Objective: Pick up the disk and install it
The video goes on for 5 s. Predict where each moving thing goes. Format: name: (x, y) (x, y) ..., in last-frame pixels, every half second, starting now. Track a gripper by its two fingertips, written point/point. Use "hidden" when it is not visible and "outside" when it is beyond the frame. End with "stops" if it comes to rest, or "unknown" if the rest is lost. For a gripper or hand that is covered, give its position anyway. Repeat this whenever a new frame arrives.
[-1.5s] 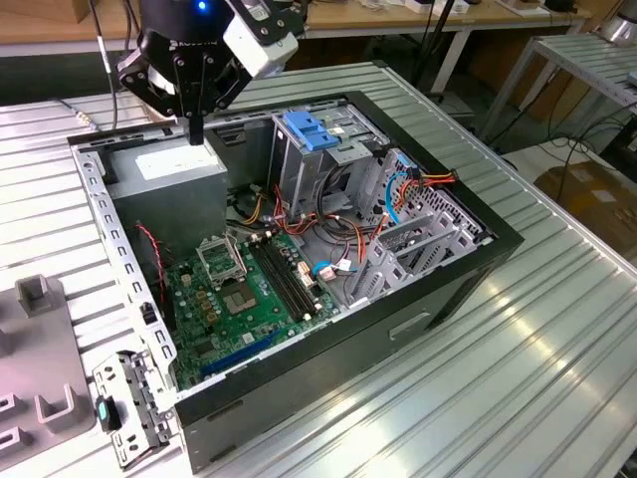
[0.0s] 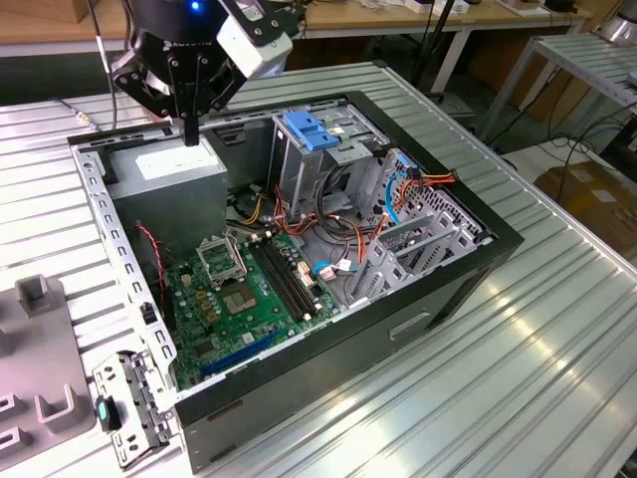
gripper: (194, 145)/(194, 145) (193, 145)/(192, 145) (191, 145)/(190, 146) (189, 146)/(189, 146) (188, 146)/(187, 146) (186, 147)/(186, 147) (185, 147)/(184, 147) (183, 147)/(182, 147) (180, 148)/(180, 148) stops

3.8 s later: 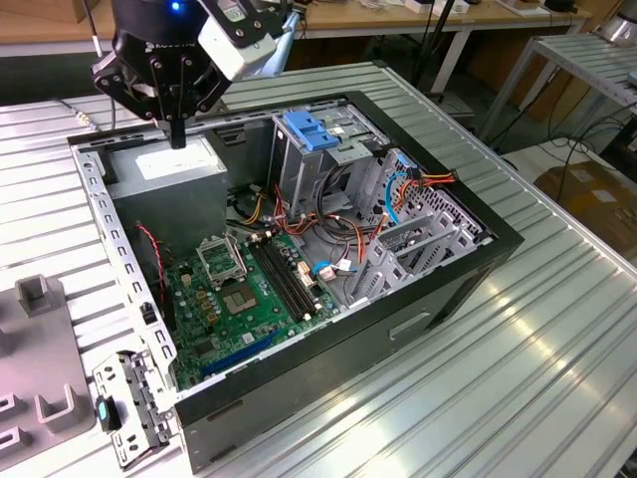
gripper: (181, 148)/(181, 148) (179, 148)/(178, 148) (177, 149)/(176, 149) (175, 149)/(174, 149) (173, 149)/(173, 150) (172, 150)/(171, 150) (170, 150)/(170, 150) (169, 150)/(168, 150) stops

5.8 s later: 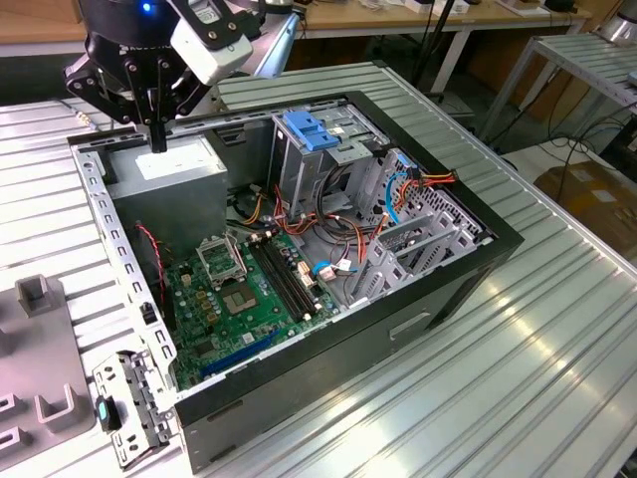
gripper: (163, 152)/(162, 152) (161, 152)/(160, 152) (160, 153)/(159, 153) (157, 153)/(157, 153) (155, 154)/(155, 154) (153, 154)/(153, 154) (152, 155)/(151, 155) (149, 155)/(149, 155) (148, 155)/(147, 156) (145, 156)/(144, 156) (142, 157)/(142, 157)

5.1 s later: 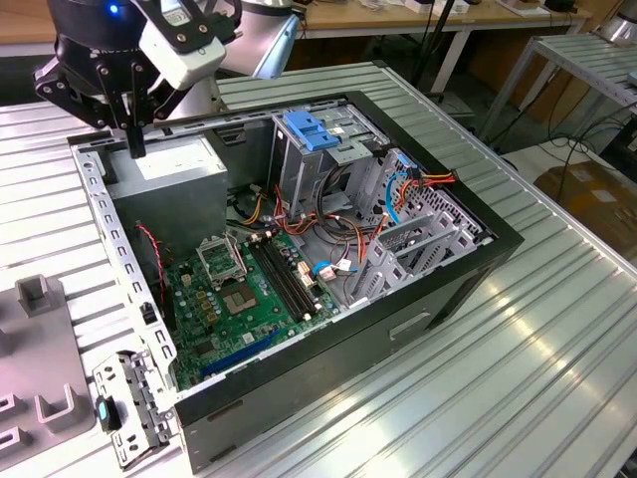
gripper: (142, 157)/(141, 157) (139, 158)/(139, 158) (137, 158)/(136, 158) (135, 159)/(134, 159) (131, 159)/(130, 160) (124, 161)/(123, 161) (118, 162)/(117, 163) (113, 163)/(113, 164) (109, 164)/(108, 165) (104, 166)/(104, 166) (99, 167)/(98, 167)

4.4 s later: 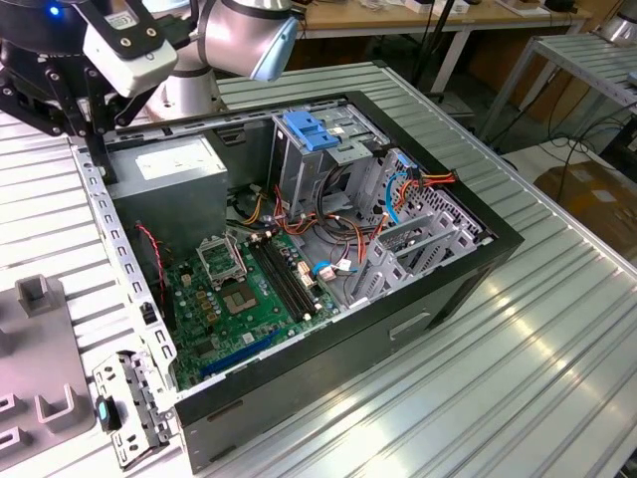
gripper: (105, 165)/(105, 165) (100, 166)/(100, 167) (95, 168)/(94, 168) (90, 169)/(89, 169) (83, 170)/(83, 171) (78, 172)/(77, 172) (69, 173)/(69, 174) (53, 176)/(53, 176) (34, 179)/(33, 179) (18, 179)/(18, 179) outside

